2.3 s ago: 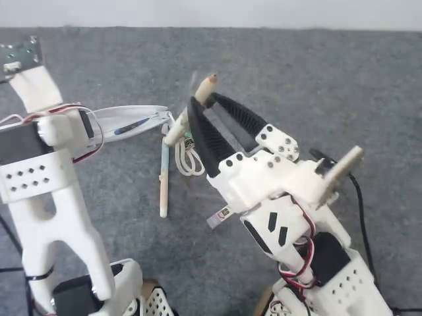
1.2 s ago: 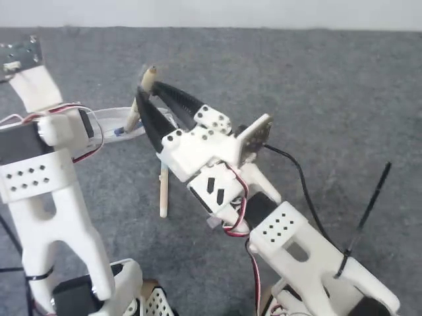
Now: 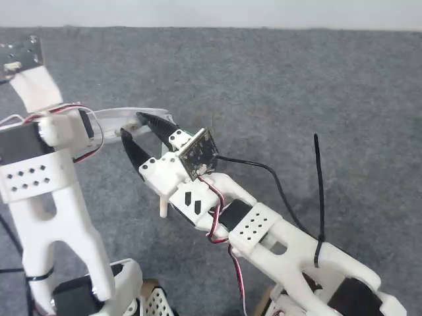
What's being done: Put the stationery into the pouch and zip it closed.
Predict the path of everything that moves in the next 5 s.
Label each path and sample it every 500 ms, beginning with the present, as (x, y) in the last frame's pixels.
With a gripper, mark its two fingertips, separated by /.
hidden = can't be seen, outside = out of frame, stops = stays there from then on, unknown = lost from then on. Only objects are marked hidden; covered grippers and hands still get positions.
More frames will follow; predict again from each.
white mesh zipper pouch: (119, 125) (104, 128) (89, 131) (74, 134) (59, 137) (58, 138) (58, 138) (58, 138) (72, 134) (88, 129) (105, 124)
pink and blue pen: (165, 171) (165, 171) (165, 171) (165, 171) (165, 171) (165, 171) (169, 172) (173, 172) (179, 169) (184, 166) (190, 162)
left gripper: (84, 135)/(86, 130) (70, 137)/(70, 132) (55, 140)/(55, 134) (40, 142)/(39, 137) (25, 145)/(23, 140) (23, 145)/(22, 140) (23, 146)/(22, 141) (23, 147)/(22, 141) (37, 143)/(36, 138) (55, 139)/(54, 134) (72, 135)/(72, 129)
right gripper: (122, 129)/(137, 113) (130, 141)/(146, 125) (138, 153)/(155, 137) (146, 163)/(165, 148) (154, 167)/(176, 157) (157, 164)/(179, 156) (162, 163)/(178, 157) (167, 162)/(177, 158) (172, 156)/(180, 153) (176, 149)/(185, 145) (180, 142)/(190, 138)

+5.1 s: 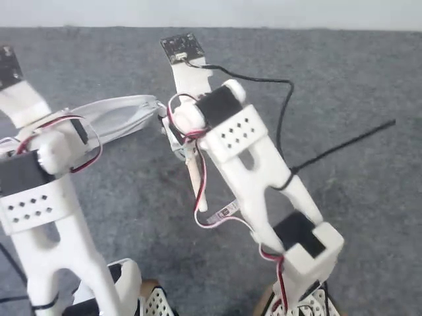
white mesh zipper pouch: (109, 123) (118, 121) (124, 120) (125, 120) (125, 120) (125, 121) (126, 121) (126, 121) (127, 120) (127, 120) (96, 128)
pink and blue pen: (191, 161) (202, 158) (203, 145) (194, 123) (189, 96) (174, 77) (159, 88) (145, 106) (134, 120) hidden hidden
left gripper: (76, 134)/(76, 128) (84, 132)/(85, 126) (90, 131)/(91, 126) (92, 131)/(92, 126) (92, 131)/(92, 126) (92, 131)/(92, 126) (92, 131)/(93, 126) (93, 131)/(93, 126) (93, 131)/(93, 126) (92, 131)/(92, 126) (62, 137)/(61, 132)
right gripper: (181, 140)/(191, 136) (192, 134)/(203, 128) (194, 122)/(209, 116) (189, 104)/(205, 99) (188, 83)/(207, 79) (174, 66)/(195, 65) (156, 79)/(175, 73) (137, 100)/(154, 88) (124, 116)/(140, 100) (131, 118)/(149, 101) (153, 124)/(172, 110)

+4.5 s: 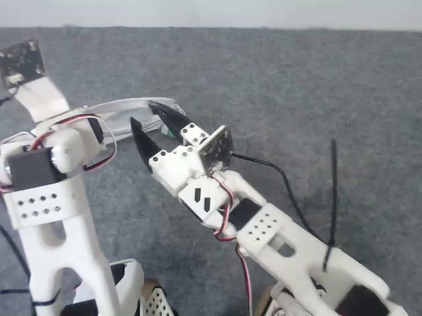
white mesh zipper pouch: (127, 120) (96, 128) (76, 133) (74, 134) (74, 134) (74, 134) (74, 134) (74, 134) (74, 134) (82, 130) (91, 127)
green and white glue stick: (184, 136) (184, 136) (184, 136) (184, 136) hidden hidden hidden (212, 160) hidden hidden (210, 149)
left gripper: (92, 131)/(92, 126) (62, 137)/(61, 132) (41, 142)/(40, 136) (39, 142)/(38, 137) (39, 142)/(38, 137) (39, 142)/(38, 137) (39, 142)/(38, 137) (39, 142)/(38, 137) (39, 142)/(38, 137) (48, 139)/(47, 134) (58, 136)/(57, 131)
right gripper: (131, 118)/(149, 101) (153, 124)/(172, 110) (168, 126)/(188, 115) (171, 133)/(191, 122) (176, 142)/(195, 129) (183, 146)/(199, 132) (193, 151)/(206, 138) (202, 158)/(214, 149) (193, 153)/(206, 144) (196, 147)/(209, 139) (198, 141)/(212, 134)

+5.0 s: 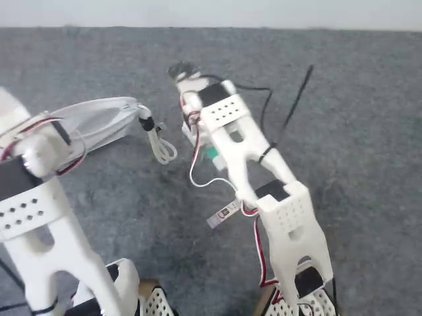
white mesh zipper pouch: (91, 127) (129, 119) (131, 120) (132, 120) (129, 120) stops
green and white glue stick: (210, 149) (227, 122) (233, 114) (231, 119) (224, 121) (201, 111) (173, 97) (156, 88) (145, 95) (138, 108) (132, 118)
left gripper: (58, 136)/(57, 131) (95, 130)/(96, 124) (97, 130)/(97, 124) (97, 130)/(98, 124) (94, 130)/(94, 125) stops
right gripper: (198, 141)/(212, 134) (218, 113)/(233, 110) (224, 104)/(240, 101) (221, 108)/(238, 104) (212, 107)/(231, 102) (185, 100)/(207, 93) (155, 92)/(179, 84) (139, 81)/(164, 73) (129, 89)/(153, 81) (127, 102)/(149, 92) (128, 109)/(147, 98)

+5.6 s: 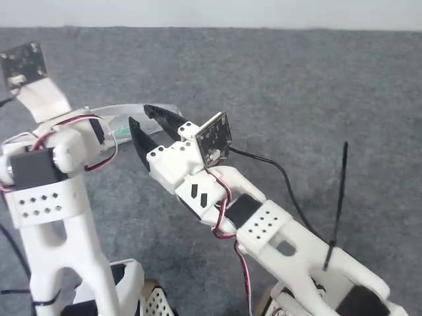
white mesh zipper pouch: (129, 124) (127, 123) (127, 123) (104, 130) (100, 130) stops
green and white glue stick: (124, 130) (124, 129) (124, 129) (97, 134) stops
purple eraser: hidden (224, 213) (224, 213) (224, 213) (224, 213) (224, 214) (224, 212) (227, 204) (229, 199) stops
left gripper: (93, 132)/(94, 127) (93, 132)/(94, 127) (92, 132)/(93, 127) (69, 138)/(68, 133) (65, 139)/(65, 134) stops
right gripper: (130, 117)/(145, 105) (155, 123)/(171, 112) (185, 147)/(200, 134) (206, 193)/(224, 182) (218, 204)/(238, 199) (218, 210)/(238, 206) (221, 208)/(238, 204) (222, 199)/(238, 193) (224, 194)/(238, 190) (225, 193)/(238, 191) (226, 190)/(238, 190)

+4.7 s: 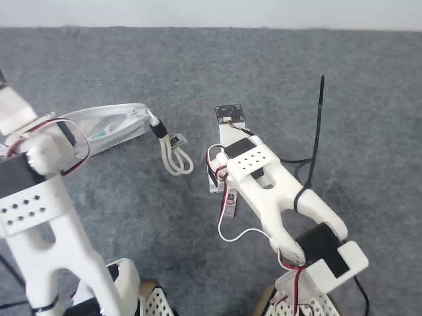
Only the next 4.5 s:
white mesh zipper pouch: (100, 130) (100, 130) (100, 130) (114, 129) (137, 126) (160, 123) (156, 123) (156, 122) (156, 119) (156, 117)
green and white glue stick: (96, 134) (96, 134) (96, 134) (109, 133) (131, 131) (154, 130) (148, 130) (146, 131) (144, 130) hidden
purple eraser: (231, 199) (231, 195) (230, 191) (224, 178) (213, 159) (202, 140) (165, 111) (146, 98) (146, 105) (150, 114)
left gripper: (65, 139)/(65, 134) (65, 139)/(65, 134) (65, 139)/(65, 134) (78, 138)/(78, 132) (99, 135)/(100, 129) (120, 132)/(121, 126) (116, 132)/(117, 126) stops
right gripper: (226, 192)/(238, 192) (225, 188)/(237, 188) (224, 185)/(237, 183) (216, 173)/(230, 170) (202, 156)/(220, 150) (189, 140)/(209, 130) (152, 111)/(173, 101) (135, 97)/(153, 86) (134, 103)/(151, 91) (130, 105)/(149, 88)

